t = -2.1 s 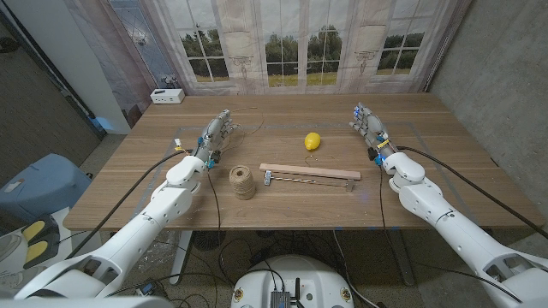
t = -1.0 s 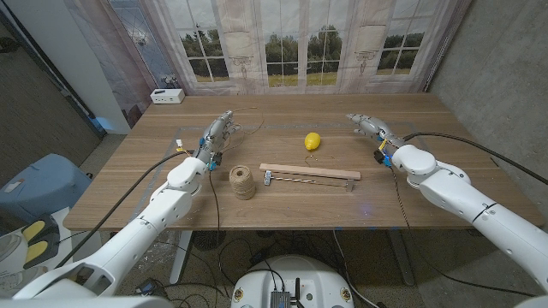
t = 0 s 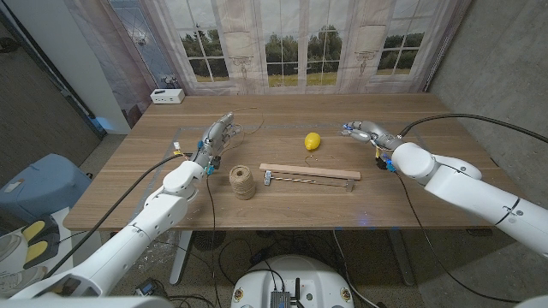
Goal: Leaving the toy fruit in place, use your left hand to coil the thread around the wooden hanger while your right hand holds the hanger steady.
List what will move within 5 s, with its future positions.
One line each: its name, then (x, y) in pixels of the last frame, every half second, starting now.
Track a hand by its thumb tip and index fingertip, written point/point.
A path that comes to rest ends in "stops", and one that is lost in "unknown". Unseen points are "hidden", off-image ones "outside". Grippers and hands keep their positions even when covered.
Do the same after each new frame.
wooden clip hanger: (310, 174) (310, 174) (310, 174) (310, 174) (310, 174) (310, 174) (310, 174) (312, 172) (315, 183) (315, 183) (321, 173)
right robot hand: (339, 133)/(343, 127) (337, 142)/(340, 133) (335, 151)/(337, 139) (334, 160)/(335, 146) (334, 167)/(335, 153) (335, 174)/(335, 159) (337, 177)/(337, 163) (342, 175)/(337, 165) (346, 175)/(338, 167) (348, 175)/(340, 166) (355, 170)/(348, 161)

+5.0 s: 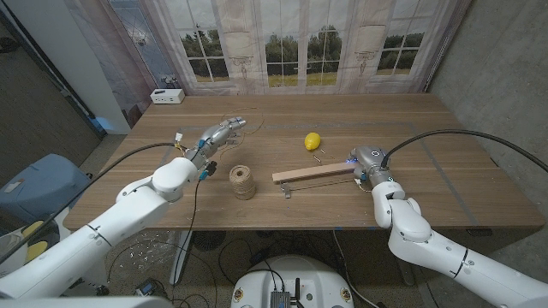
wooden clip hanger: (321, 173) (327, 160) (331, 147) (334, 140) (335, 139) (336, 138) (336, 138) (335, 137) (333, 133) (332, 129) (331, 126)
spool of jute twine: (242, 182) (242, 182) (242, 182) (242, 182) (237, 180) (232, 178) (229, 180) (249, 179) (256, 179) (262, 178) (266, 178)
left robot hand: (246, 122)/(239, 118) (256, 139)/(246, 127) (258, 157)/(250, 138) (253, 172)/(249, 151) (247, 179)/(249, 158) (242, 187)/(248, 166) (236, 192)/(241, 174) (261, 182)/(256, 163) (249, 179)/(250, 154) (237, 175)/(244, 144) (230, 171)/(239, 135)
right robot hand: (355, 170)/(348, 161) (362, 162)/(355, 151) (367, 154)/(361, 141) (371, 148)/(366, 135) (372, 147)/(366, 134) (373, 145)/(367, 133) (373, 145)/(367, 133) (373, 145)/(366, 131) (372, 140)/(365, 127) (371, 135)/(364, 122) (370, 132)/(363, 119)

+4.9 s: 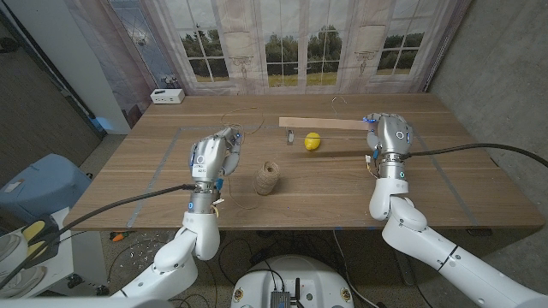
spool of jute twine: (267, 178) (263, 179) (259, 180) (258, 180) (258, 180) (258, 181) (255, 182) (248, 175) (233, 152) (218, 133) (218, 112)
left robot hand: (227, 172)/(239, 136) (241, 165)/(241, 133) (256, 158)/(244, 130) (266, 169)/(252, 140) (274, 173)/(260, 142) (273, 179)/(267, 152) (267, 187)/(265, 172) (259, 179)/(255, 163) (250, 156)/(241, 142) (235, 135)/(225, 121) (234, 111)/(223, 99)

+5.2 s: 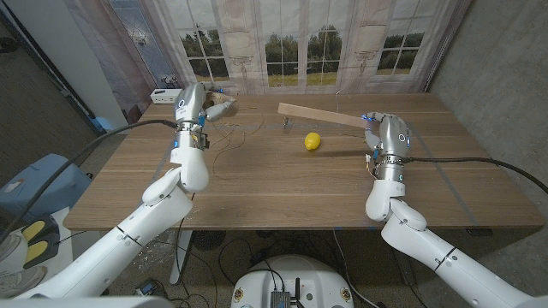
wooden clip hanger: (330, 118) (318, 123) (310, 125) (302, 126) (295, 126) (288, 125) (284, 122) (286, 116) (294, 106) (304, 93) (313, 82)
spool of jute twine: (218, 104) (228, 87) (240, 76) (253, 67) (266, 57) (281, 55) (294, 56) (303, 65) (308, 82) (305, 102) (292, 115)
left robot hand: (234, 101)/(223, 91) (241, 81)/(230, 71) (252, 68)/(240, 58) (264, 58)/(252, 49) (276, 49)/(264, 39) (289, 46)/(281, 36) (301, 47)/(294, 38) (308, 54)/(304, 46) (312, 69)/(310, 63) (308, 90)/(307, 84) (296, 103)/(293, 98)
right robot hand: (367, 129)/(361, 117) (358, 130)/(352, 117) (351, 130)/(344, 118) (343, 130)/(335, 119) (335, 130)/(327, 119) (327, 128)/(320, 117) (324, 126)/(316, 115) (325, 123)/(319, 112) (330, 116)/(325, 105) (336, 108)/(334, 95) (345, 103)/(345, 90)

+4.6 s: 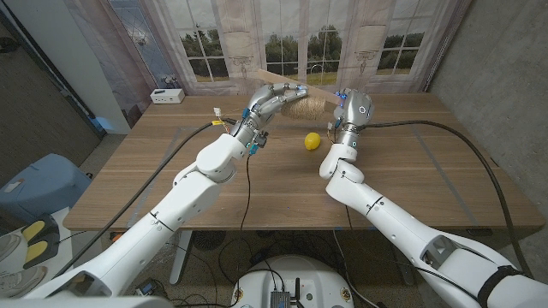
wooden clip hanger: (306, 91) (315, 80) (320, 72) (320, 75) (319, 77) (306, 86) (287, 100) (271, 117) (267, 132) (269, 135) (271, 127)
spool of jute twine: (303, 106) (289, 117) (272, 119) (254, 114) (236, 110) (228, 99) (227, 85) (233, 71) (241, 59) (252, 48) (269, 42)
left robot hand: (307, 93)/(305, 87) (293, 105)/(290, 101) (275, 107)/(271, 104) (255, 101)/(250, 100) (235, 96)/(229, 96) (227, 85)/(220, 86) (227, 71)/(219, 73) (235, 56)/(226, 57) (243, 41)/(233, 43) (255, 30)/(246, 29) (273, 21)/(263, 19)
right robot hand: (337, 107)/(336, 93) (347, 102)/(348, 89) (353, 98)/(355, 85) (354, 99)/(355, 86) (354, 100)/(355, 88) (344, 102)/(342, 89) (329, 106)/(325, 93) (315, 115)/(309, 104) (308, 124)/(301, 114) (307, 129)/(299, 118) (309, 125)/(302, 114)

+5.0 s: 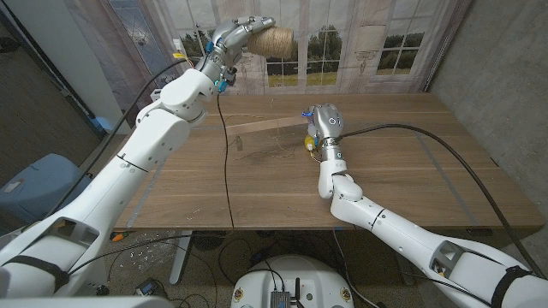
wooden clip hanger: (271, 127) (278, 116) (290, 103) (301, 89) (311, 77) (316, 70) (317, 70) (318, 69) (309, 78) (291, 92) (277, 102)
spool of jute twine: (271, 42) (282, 53) (292, 73) (293, 90) (289, 104) (277, 108) (259, 106) (241, 104) (227, 94) (224, 80) (225, 70)
left robot hand: (274, 21)/(265, 19) (286, 33)/(278, 31) (297, 54)/(290, 52) (298, 74)/(292, 72) (292, 88)/(286, 87) (277, 92)/(271, 93) (259, 91)/(252, 92) (241, 89)/(234, 91) (227, 79)/(220, 82) (223, 64)/(216, 66) (223, 53)/(216, 55)
right robot hand: (309, 125)/(302, 114) (316, 118)/(310, 106) (325, 111)/(321, 98) (334, 103)/(333, 89) (343, 97)/(344, 83) (348, 94)/(351, 81) (349, 93)/(351, 79) (351, 91)/(352, 78) (343, 94)/(342, 80) (329, 99)/(326, 86) (319, 103)/(313, 91)

